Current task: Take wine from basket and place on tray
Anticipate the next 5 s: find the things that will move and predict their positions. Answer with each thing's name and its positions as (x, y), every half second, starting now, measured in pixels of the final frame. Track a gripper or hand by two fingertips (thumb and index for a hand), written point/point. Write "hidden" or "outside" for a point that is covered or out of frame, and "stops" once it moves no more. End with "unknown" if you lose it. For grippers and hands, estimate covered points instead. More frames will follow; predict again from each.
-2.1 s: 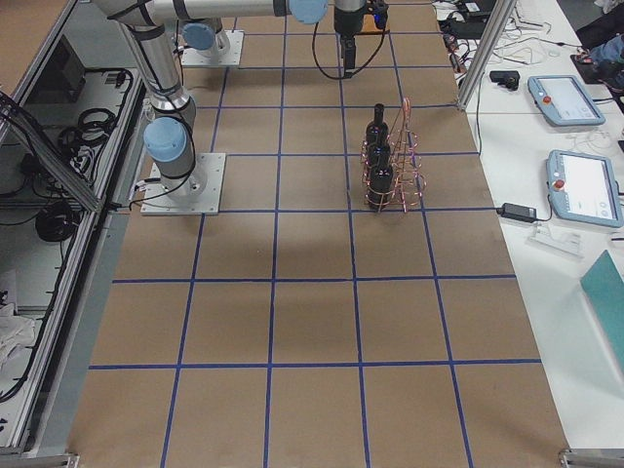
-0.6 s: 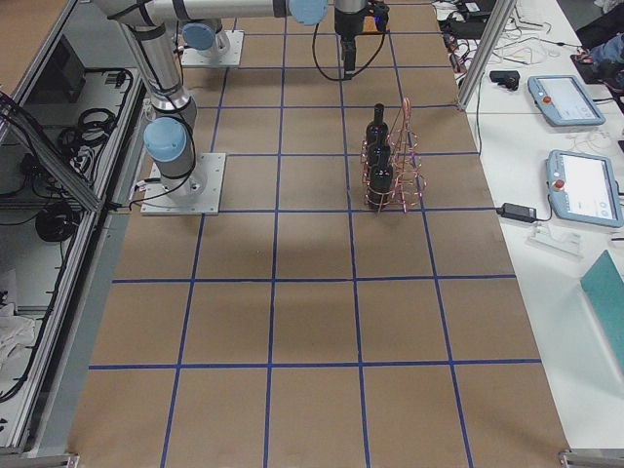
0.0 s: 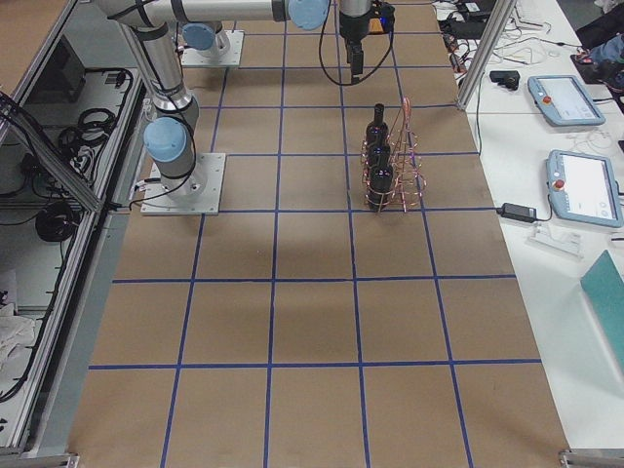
green-handled reacher tool: hidden hidden hidden hidden hidden hidden hidden hidden (80, 96) (72, 102) (65, 107)
human hand: outside outside outside outside outside outside outside outside (62, 64)/(57, 68) (56, 78)/(48, 83) (49, 89)/(40, 94)
robot's right gripper: (351, 63)/(355, 82) (366, 79)/(376, 98) (374, 102)/(385, 119) (375, 117)/(385, 134) (376, 124)/(384, 141) (376, 130)/(382, 147) (374, 132)/(379, 148) (377, 134)/(381, 145) stops

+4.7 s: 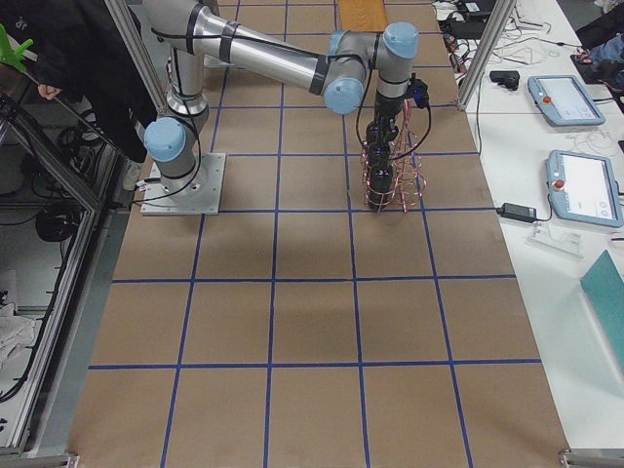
dark wine bottle: (379, 158) (379, 158) (380, 151) (380, 144) (372, 132) (358, 117) (346, 102) (341, 88) (336, 74) (332, 66) (330, 67)
green-handled reacher tool: (66, 107) (65, 107) (73, 112) (82, 117) (77, 130) (63, 147) (53, 156) (67, 121) (81, 86) (88, 66) (82, 72)
human hand: (51, 89)/(42, 94) (47, 90)/(38, 94) (58, 90)/(49, 95) (70, 91)/(62, 95) (65, 106)/(57, 110) (52, 128)/(44, 132) (41, 147)/(32, 151) outside outside outside outside
robot's right gripper: (380, 133)/(384, 144) (381, 134)/(384, 142) (381, 133)/(384, 140) (384, 122)/(387, 129) (371, 101)/(374, 108) (355, 87)/(359, 94) (346, 70)/(348, 77) (343, 50)/(343, 56) (337, 40)/(335, 46) (329, 39)/(328, 44) (323, 41)/(322, 46)

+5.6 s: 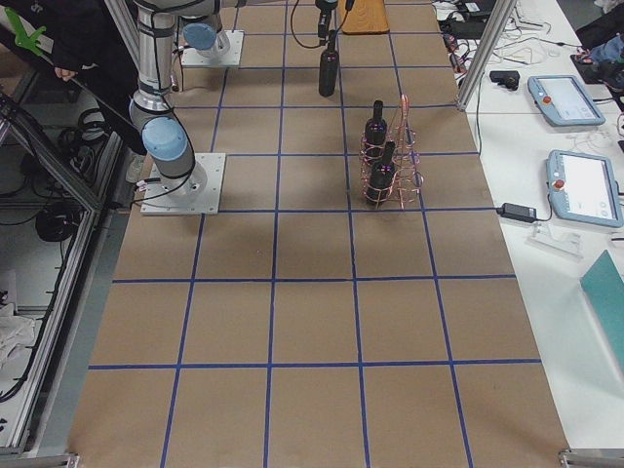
green-handled reacher tool: (76, 80) (78, 82) (80, 83) (81, 83) (82, 82) (80, 84) (93, 74) (101, 66) hidden hidden hidden
robot's left gripper: outside outside outside outside/(328, 3) (328, 11)/(328, 24) (329, 22)/(329, 35) (328, 28)/(328, 41) (330, 35)/(330, 44) stops
robot's right gripper: (325, 36)/(322, 44) (336, 23)/(332, 39) (356, 40)/(357, 56) (363, 52)/(365, 69) (355, 55)/(359, 72) (350, 56)/(350, 74) stops

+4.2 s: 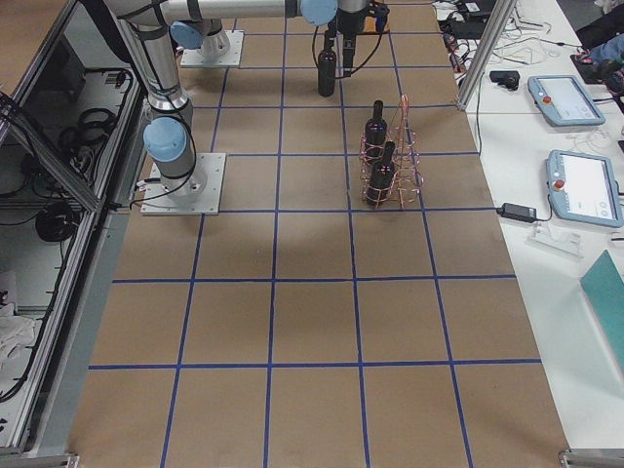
robot's left gripper: (330, 36)/(330, 44) (328, 36)/(329, 44) (328, 37)/(328, 44) (327, 38)/(328, 43) (339, 17)/(339, 22) outside outside outside outside outside outside

